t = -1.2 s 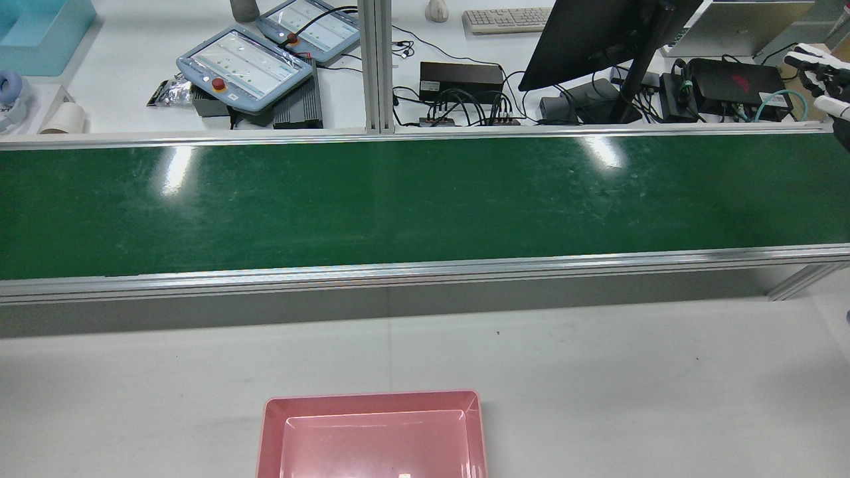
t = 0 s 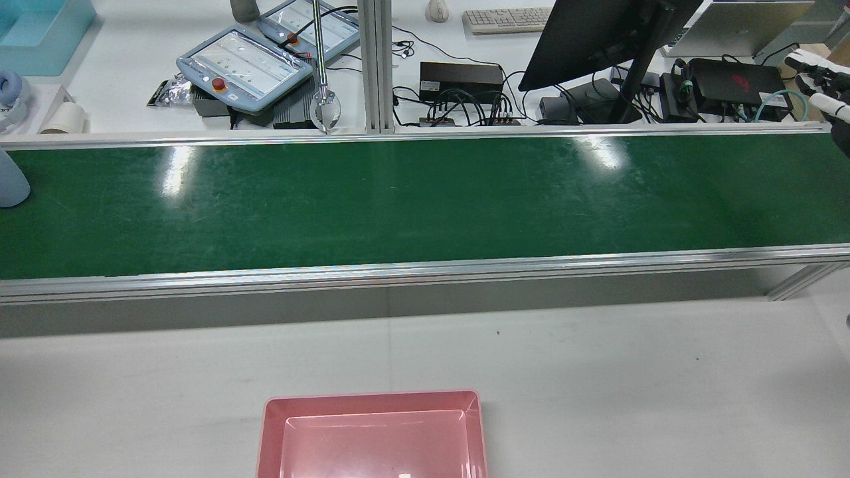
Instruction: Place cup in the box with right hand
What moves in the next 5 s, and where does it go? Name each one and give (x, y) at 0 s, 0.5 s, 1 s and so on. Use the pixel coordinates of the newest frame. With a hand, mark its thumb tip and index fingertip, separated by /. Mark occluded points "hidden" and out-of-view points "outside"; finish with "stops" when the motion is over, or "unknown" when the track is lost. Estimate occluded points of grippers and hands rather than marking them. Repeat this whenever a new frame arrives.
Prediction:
blue plastic cup: (0, 171) (63, 167) (137, 164) (206, 161) (275, 159) (348, 158) (413, 156) (478, 154) (543, 153) (604, 152) (643, 154)
right robot hand: (810, 98)/(788, 56) (796, 104)/(776, 62) (761, 110)/(745, 70) (735, 114)/(713, 68) (740, 116)/(711, 68) (741, 119)/(709, 68) (722, 126)/(695, 72) (704, 133)/(680, 75) (689, 152)/(665, 82) (668, 161)/(646, 103) (667, 164)/(644, 123)

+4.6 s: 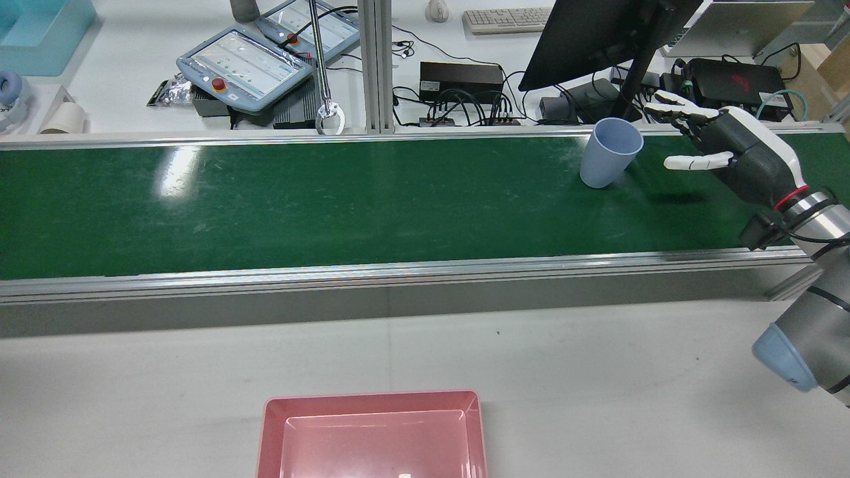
blue plastic cup: (611, 151) (647, 155) (682, 155) (679, 115) (586, 185) (458, 352) (383, 451) (374, 464) (382, 459) (390, 454) (389, 453)
right robot hand: (665, 162)/(644, 106) (667, 164)/(644, 126) (670, 162)/(645, 141) (663, 126)/(630, 101) (567, 221)/(524, 174) (440, 410)/(387, 327) (404, 475)/(347, 373) (556, 300)/(517, 214) (722, 134)/(699, 67) (790, 118)/(759, 57) (810, 114)/(765, 54)

